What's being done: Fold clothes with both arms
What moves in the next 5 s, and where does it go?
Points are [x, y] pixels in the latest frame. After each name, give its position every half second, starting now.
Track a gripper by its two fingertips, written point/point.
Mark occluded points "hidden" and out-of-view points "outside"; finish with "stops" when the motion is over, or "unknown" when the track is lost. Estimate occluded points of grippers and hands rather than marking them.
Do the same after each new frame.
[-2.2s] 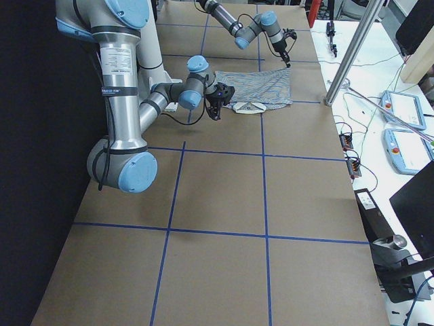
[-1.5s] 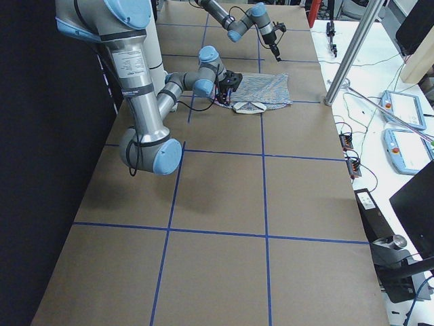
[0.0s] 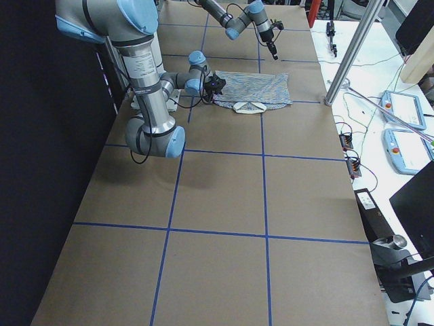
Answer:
striped shirt: [253, 91] [253, 91] [252, 91] [252, 92] [249, 93] [249, 93] [249, 93] [247, 93] [240, 95] [234, 96] [238, 96]
robot's left gripper: [275, 59]/[277, 60] [275, 59]/[277, 60] [275, 58]/[277, 60] [252, 64]/[254, 65] [221, 73]/[224, 74] [212, 76]/[215, 78] [208, 76]/[211, 78] [206, 77]/[208, 79] [206, 78]/[206, 78] [201, 68]/[201, 68] [221, 60]/[221, 60]
robot's right gripper: [221, 96]/[214, 104] [218, 100]/[216, 103] [217, 99]/[217, 100] [215, 99]/[215, 99] [214, 99]/[213, 99] [214, 99]/[213, 99] [213, 99]/[213, 100] [213, 99]/[213, 99] [213, 99]/[213, 99] [201, 91]/[201, 92] [213, 84]/[213, 85]

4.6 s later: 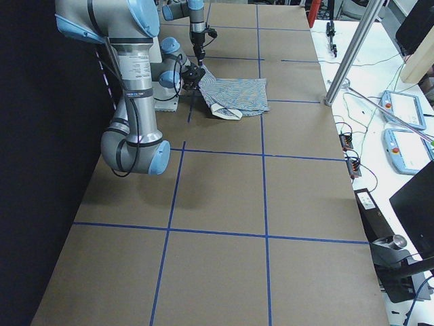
striped shirt: [233, 96] [238, 96] [243, 97] [246, 98] stops
robot's left gripper: [201, 67]/[201, 67] [225, 60]/[225, 60] [249, 64]/[249, 64] [263, 74]/[263, 74] [278, 66]/[282, 69] [273, 52]/[274, 58] [274, 19]/[272, 24] outside outside outside outside
robot's right gripper: [200, 90]/[199, 90] [217, 85]/[217, 85] [246, 90]/[245, 90] [270, 99]/[267, 103] [289, 101]/[282, 111] [295, 120]/[289, 134] [312, 149]/[309, 168] [308, 183]/[313, 206] [276, 188]/[281, 211] [269, 187]/[274, 209] [268, 186]/[273, 208]

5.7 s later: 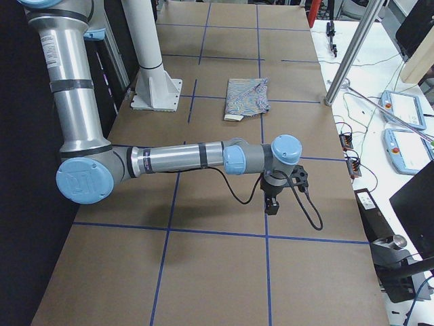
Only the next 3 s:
robot's right gripper: [263, 189]/[267, 212] [261, 190]/[265, 212] [262, 189]/[266, 211] [261, 190]/[266, 212] [260, 192]/[264, 214] [260, 193]/[264, 215] [258, 199]/[261, 221]

